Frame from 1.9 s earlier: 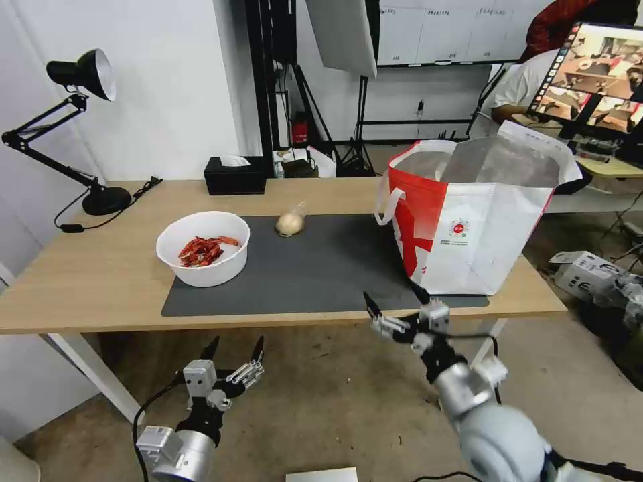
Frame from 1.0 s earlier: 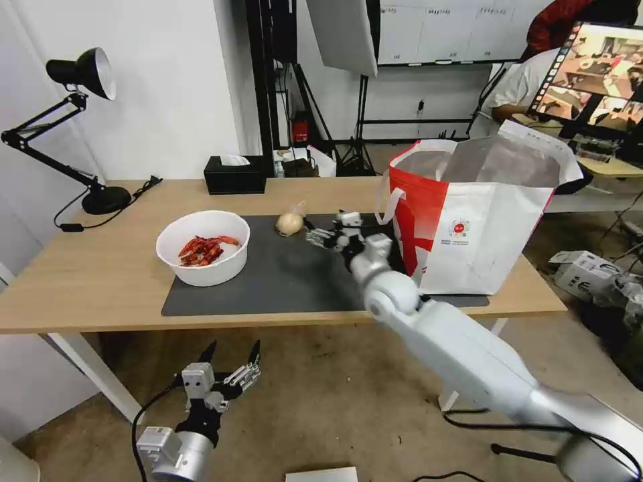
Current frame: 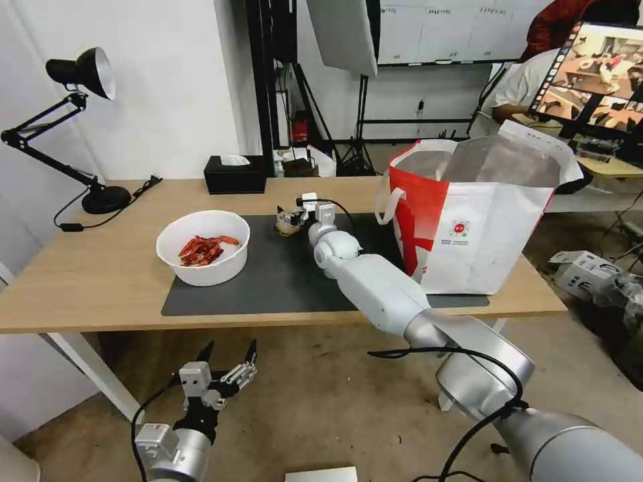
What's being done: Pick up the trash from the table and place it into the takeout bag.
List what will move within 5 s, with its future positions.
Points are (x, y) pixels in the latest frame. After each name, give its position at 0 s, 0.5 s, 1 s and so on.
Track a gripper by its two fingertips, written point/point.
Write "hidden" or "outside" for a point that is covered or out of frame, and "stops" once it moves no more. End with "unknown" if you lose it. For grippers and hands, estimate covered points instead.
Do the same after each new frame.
plastic-wrapped bun: (290, 223) (290, 223) (290, 223) (290, 220) (302, 223) (315, 236) (368, 194) (423, 147) hidden hidden hidden
robot's left gripper: (212, 343)/(255, 341) (213, 343)/(257, 340) (213, 343)/(257, 340) (213, 343)/(257, 340) (212, 342)/(256, 339) (214, 345)/(259, 342) (218, 345)/(263, 343) (226, 347)/(272, 345) stops
robot's right gripper: (311, 203)/(279, 207) (307, 211)/(276, 219) (303, 214)/(275, 223) (295, 221)/(283, 224) (296, 218)/(295, 218) (309, 237)/(307, 238) (361, 204)/(359, 205) (428, 147)/(426, 147) (450, 139)/(448, 139) (455, 149)/(442, 148) (469, 158)/(431, 154)

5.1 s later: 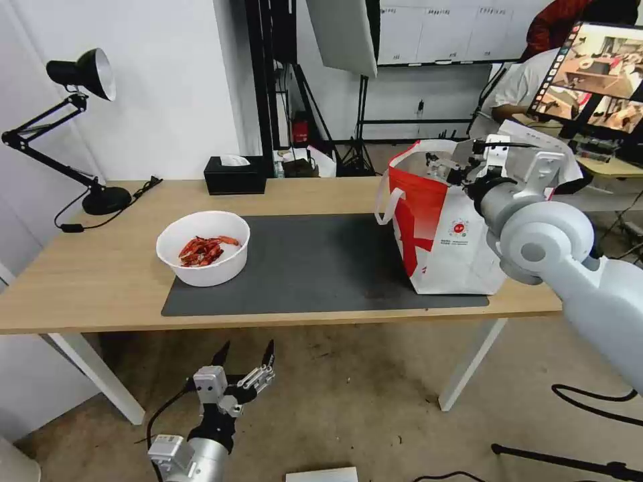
robot's left gripper: (227, 345)/(272, 342) (227, 344)/(272, 341) (228, 341)/(273, 339) (220, 340)/(265, 336) (223, 343)/(268, 339) (222, 343)/(267, 340) (211, 334)/(257, 331) (149, 262)/(195, 256) (150, 237)/(193, 230) (144, 246)/(187, 239) (147, 261)/(187, 248)
robot's right gripper: (471, 160)/(427, 155) (470, 164)/(425, 158) (455, 158)/(408, 159) (432, 239)/(387, 250) (436, 312)/(390, 320) (430, 327)/(386, 334) stops

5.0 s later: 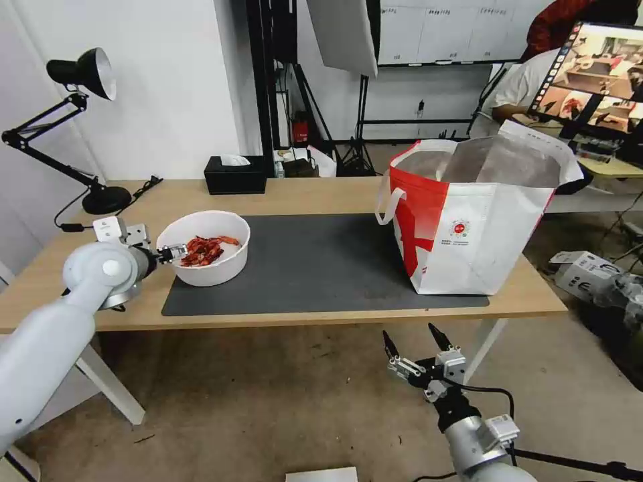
white bowl of crayfish shells: (203, 248) (203, 248) (213, 228) (224, 209) (234, 189) (293, 155) (353, 120) (408, 110) (456, 116) (471, 155) (474, 180)
robot's left gripper: (147, 261)/(187, 248) (162, 262)/(182, 254) (169, 257)/(171, 257) (176, 210)/(176, 210) (191, 181)/(192, 181) (235, 139)/(235, 139) (309, 111)/(309, 111) (370, 88)/(370, 87) (406, 94)/(406, 94) (427, 130)/(427, 130) (432, 159)/(432, 159)

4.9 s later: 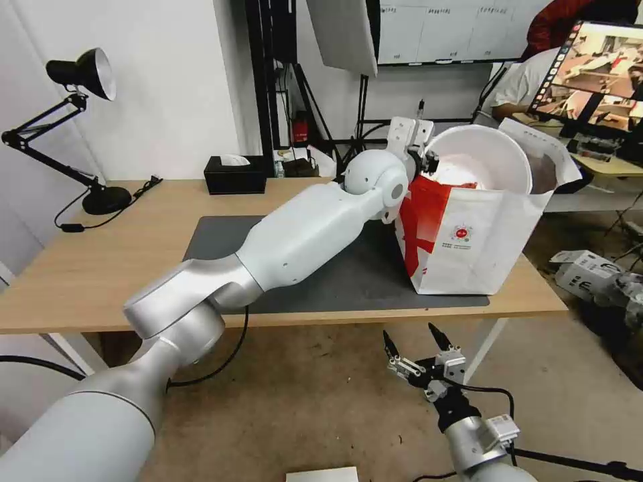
white bowl of crayfish shells: (475, 175) (469, 198) (454, 209) hidden hidden hidden hidden hidden hidden hidden hidden
robot's left gripper: (432, 155)/(432, 155) (432, 174)/(433, 174) (427, 174)/(440, 178) (418, 148)/(458, 156) (379, 122)/(427, 127) (298, 167)/(341, 172) (236, 202)/(281, 205) (186, 235)/(236, 237) (160, 277)/(213, 278) (156, 305)/(209, 305) (164, 318)/(216, 318)

